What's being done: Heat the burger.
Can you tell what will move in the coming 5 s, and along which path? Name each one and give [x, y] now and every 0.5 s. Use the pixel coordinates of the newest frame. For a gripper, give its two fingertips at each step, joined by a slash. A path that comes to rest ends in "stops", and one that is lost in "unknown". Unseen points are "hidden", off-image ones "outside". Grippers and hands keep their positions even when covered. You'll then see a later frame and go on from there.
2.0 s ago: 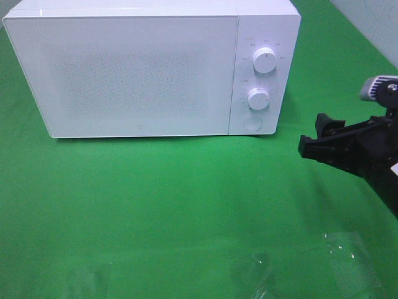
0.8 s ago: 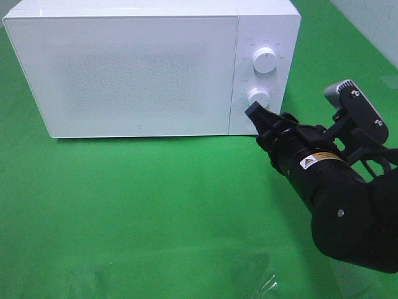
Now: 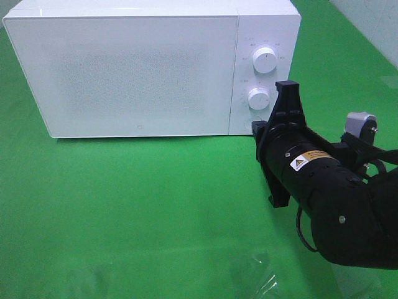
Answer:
white microwave door: [127, 76] [127, 76] [127, 76] [127, 76] [127, 76] [127, 76] [125, 87] [105, 113] [76, 133] [70, 137] [70, 137]
right gripper: [257, 125]/[257, 130] [255, 138]/[256, 143] [254, 132]/[254, 136] [252, 126]/[253, 130] [252, 124]/[253, 128] [251, 122]/[252, 126] [251, 120]/[251, 124] [251, 120]/[251, 124] [250, 120]/[251, 124] [249, 122]/[249, 127] [250, 125]/[250, 130]

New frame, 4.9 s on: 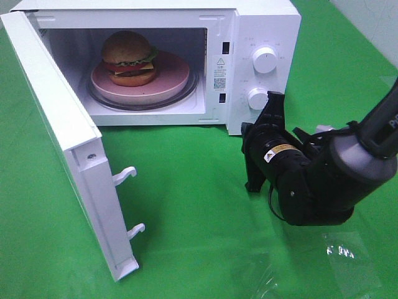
right gripper: [246, 126]/[246, 130] [266, 124]/[266, 129] [249, 135]/[251, 140] [234, 154]/[236, 154] [239, 178]/[240, 173] [266, 176]/[268, 172] [265, 161]/[270, 157] [269, 138]/[265, 128] [250, 133]/[245, 123] [226, 134]/[221, 126] [201, 135]/[196, 129]

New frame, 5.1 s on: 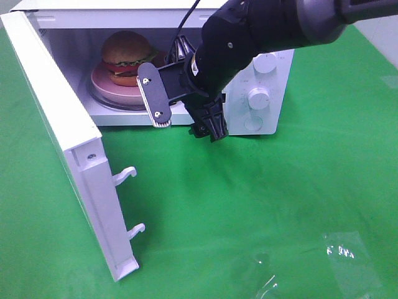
pink plate: [141, 77] [141, 77] [141, 77] [141, 77] [141, 77] [142, 79] [146, 82] [143, 90] [143, 99] [153, 104] [169, 110]
burger: [129, 59] [129, 59] [129, 59] [129, 59] [129, 59] [131, 61] [134, 64] [129, 72] [126, 81] [132, 86] [146, 89]
right gripper: [197, 135]/[192, 130] [182, 131]/[178, 124] [171, 130]/[167, 122] [162, 132]/[158, 122] [156, 137]/[154, 112] [150, 116]/[150, 103] [152, 112]/[152, 106] [154, 120]/[154, 114] [162, 129]/[162, 123] [178, 138]/[178, 131] [199, 146]/[198, 140]

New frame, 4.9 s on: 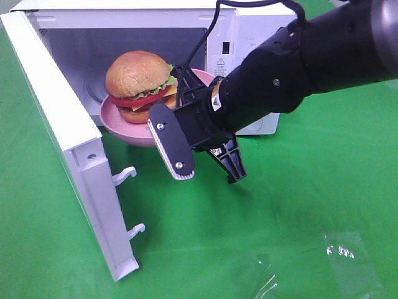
pink plate: [164, 107] [190, 120] [220, 127] [266, 137] [331, 148] [397, 122] [397, 115] hidden hidden hidden hidden
burger: [141, 87] [166, 97] [195, 100] [239, 103] [303, 107] [387, 82] [397, 84] hidden hidden hidden hidden
right gripper: [193, 143]/[193, 136] [219, 161]/[218, 154] [256, 173]/[254, 166] [296, 197]/[288, 181] [350, 209]/[344, 190] outside outside outside outside outside [396, 223]/[397, 217]

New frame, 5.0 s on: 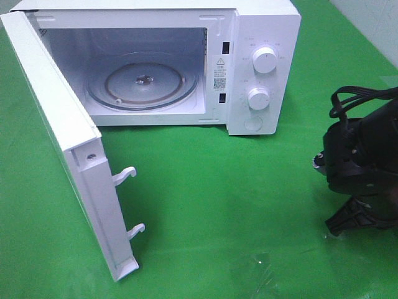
right gripper: [396, 223]/[397, 217] [377, 217]/[386, 210] [353, 221]/[384, 211] [351, 188]/[382, 185] [353, 203]/[391, 207] outside outside outside outside outside outside

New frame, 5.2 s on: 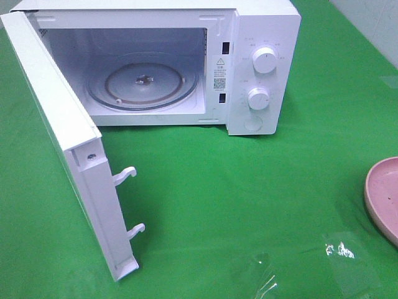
white microwave door: [70, 137] [70, 137] [70, 137] [70, 137] [70, 137] [70, 137] [70, 137] [107, 113] [124, 86] [126, 79] [127, 76]
left gripper: outside outside outside outside outside outside [41, 120]/[44, 124] [84, 102]/[88, 106] [136, 80]/[140, 82] [166, 70]/[171, 72] [190, 64]/[195, 66]

